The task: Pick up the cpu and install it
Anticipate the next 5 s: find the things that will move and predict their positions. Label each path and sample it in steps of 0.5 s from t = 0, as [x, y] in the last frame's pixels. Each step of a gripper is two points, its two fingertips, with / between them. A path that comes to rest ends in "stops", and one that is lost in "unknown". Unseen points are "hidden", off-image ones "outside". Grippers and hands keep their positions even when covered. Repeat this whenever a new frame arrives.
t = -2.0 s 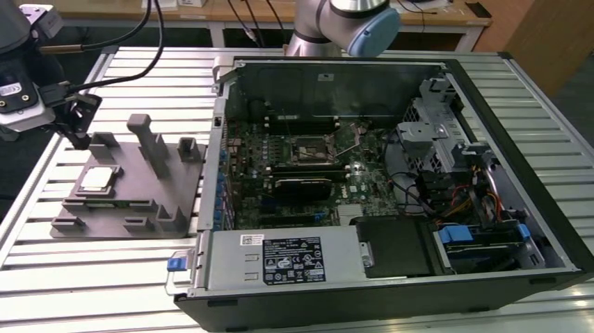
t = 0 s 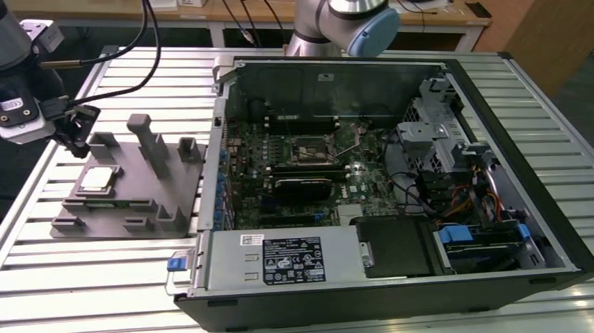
gripper: [88, 156]/[87, 156] [89, 160]/[88, 160] [91, 163]/[90, 163] [92, 166]/[92, 166] [94, 169]/[94, 169] [95, 171]/[95, 171] [97, 174]/[96, 174] stops

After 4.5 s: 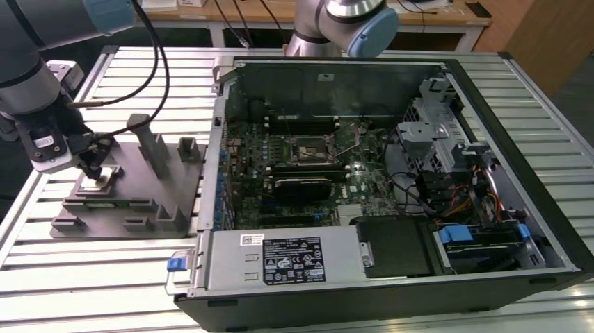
gripper: [100, 177]/[99, 177] [99, 178]/[99, 178] [99, 178]/[99, 178] [103, 178]/[95, 178] [109, 178]/[88, 177] [112, 178]/[84, 177] stops

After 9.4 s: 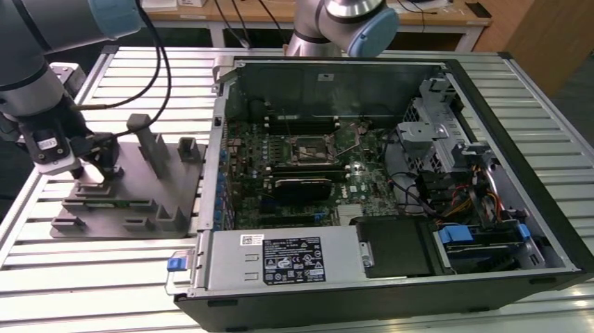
silver CPU chip: [94, 174] [91, 171] [89, 169] [86, 166] [84, 164] [81, 162] [79, 160] [77, 157] [75, 155] [73, 152] [71, 149]
gripper: [111, 178]/[86, 177] [110, 177]/[84, 175] [108, 175]/[83, 173] [107, 173]/[81, 171] [105, 170]/[79, 169] [104, 168]/[77, 167] [102, 166]/[75, 165] [100, 164]/[73, 162] [99, 161]/[71, 160] [96, 158]/[68, 157] [94, 155]/[66, 154]

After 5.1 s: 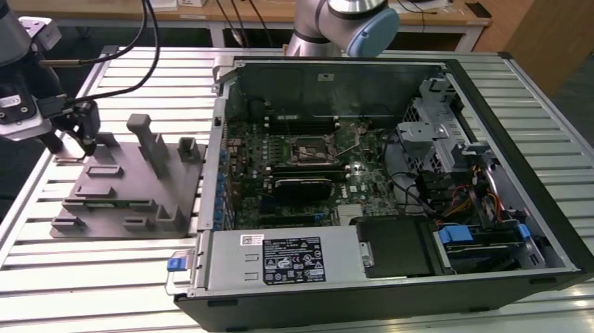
silver CPU chip: [71, 148] [68, 145] [64, 142] [62, 139] [59, 135] [56, 132] [53, 128] [50, 124] [46, 121] [43, 117] [39, 113]
gripper: [94, 154]/[65, 153] [91, 151]/[63, 150] [89, 148]/[60, 146] [86, 144]/[57, 143] [84, 141]/[54, 139] [81, 138]/[51, 136] [79, 134]/[48, 132] [76, 131]/[45, 129] [74, 128]/[43, 126] [71, 124]/[40, 122] [68, 120]/[36, 118]

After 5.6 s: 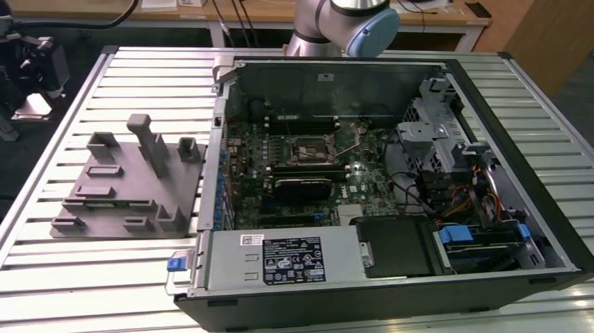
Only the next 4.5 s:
silver CPU chip: [33, 107] [30, 103] [26, 98] [22, 94] [19, 91] [20, 89] [23, 89] [31, 89] [39, 89] [45, 89]
gripper: [64, 114]/[31, 112] [61, 110]/[27, 108] [58, 105]/[23, 103] [54, 100]/[19, 98] [52, 96]/[16, 94] [52, 96]/[17, 94] [57, 96]/[22, 94] [64, 96]/[29, 94] [70, 96]/[35, 94] [76, 96]/[41, 94]

